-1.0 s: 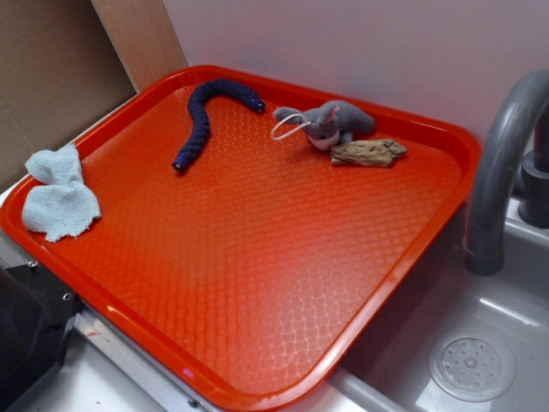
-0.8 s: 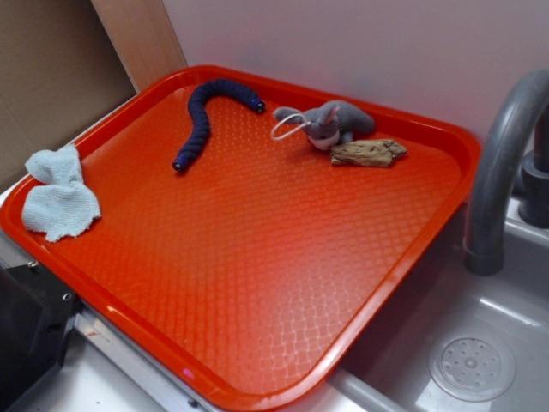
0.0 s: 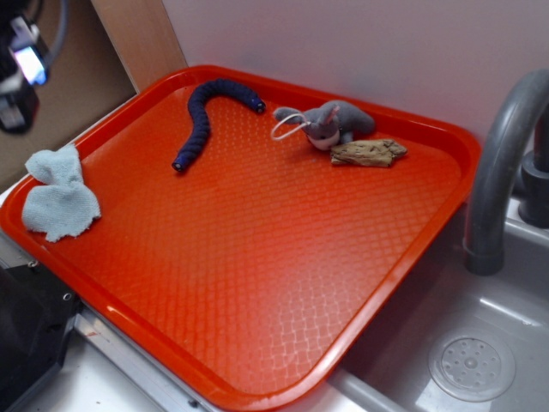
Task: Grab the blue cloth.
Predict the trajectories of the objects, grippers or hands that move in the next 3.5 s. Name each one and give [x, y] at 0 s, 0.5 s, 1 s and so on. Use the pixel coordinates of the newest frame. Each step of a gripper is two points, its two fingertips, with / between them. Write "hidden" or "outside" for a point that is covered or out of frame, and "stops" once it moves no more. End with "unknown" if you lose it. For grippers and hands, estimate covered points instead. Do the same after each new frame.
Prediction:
light blue cloth: [60, 195] [60, 195] [59, 193] [58, 188] [58, 188] [61, 188] [71, 145] [86, 47]
robot's right gripper: [41, 81]/[35, 117] [59, 164]/[51, 211] [69, 178]/[69, 223] [69, 183]/[71, 219] [68, 191]/[69, 212] [69, 196]/[70, 209] [75, 161]/[79, 171] [86, 37]/[102, 38]

